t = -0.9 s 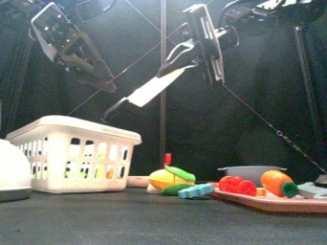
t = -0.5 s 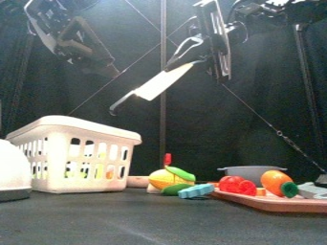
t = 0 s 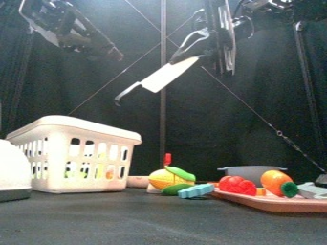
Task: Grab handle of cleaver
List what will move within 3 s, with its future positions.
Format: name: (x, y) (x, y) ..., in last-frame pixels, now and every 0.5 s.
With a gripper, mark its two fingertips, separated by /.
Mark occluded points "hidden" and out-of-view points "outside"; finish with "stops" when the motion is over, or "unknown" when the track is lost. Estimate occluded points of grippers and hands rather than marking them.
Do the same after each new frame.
cleaver with black handle: (160, 79) (163, 69) (175, 57) (181, 51) (179, 53) (179, 52) (177, 50)
left gripper: (123, 56)/(120, 60) (119, 41)/(114, 53) (107, 20)/(111, 38) (111, 20)/(119, 41) (137, 47)/(141, 64) (151, 55)/(152, 69) (151, 57)/(151, 66)
right gripper: (170, 62)/(172, 64) (173, 54)/(176, 56) (185, 41)/(188, 43) (191, 35)/(194, 37) (189, 35)/(192, 37) (188, 34)/(191, 36) (188, 32)/(191, 34)

